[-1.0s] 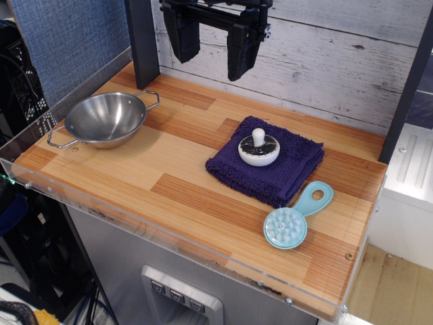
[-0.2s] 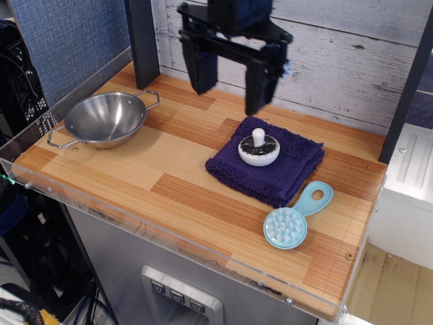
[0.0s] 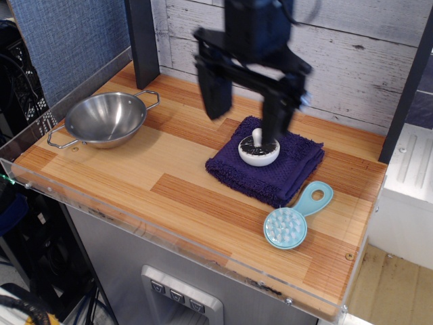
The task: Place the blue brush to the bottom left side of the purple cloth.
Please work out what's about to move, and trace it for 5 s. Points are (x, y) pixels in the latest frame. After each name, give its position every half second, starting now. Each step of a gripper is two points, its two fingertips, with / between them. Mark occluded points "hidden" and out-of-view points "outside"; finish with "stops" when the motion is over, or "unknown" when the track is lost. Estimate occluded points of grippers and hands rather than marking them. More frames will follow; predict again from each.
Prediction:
blue brush: (296, 217) (296, 217) (296, 217) (312, 212) (319, 198) (310, 154) (301, 110) (199, 84) (168, 115) (172, 127) (175, 139)
black robot gripper: (217, 117)/(270, 143) (243, 188)/(295, 219) (269, 213)/(320, 244) (280, 222)/(329, 252) (277, 208)/(321, 236) (267, 168)/(305, 191) (256, 129)/(289, 147) (165, 104)/(198, 116) (138, 133)/(168, 142) (138, 110)/(176, 121) (138, 88)/(183, 101)

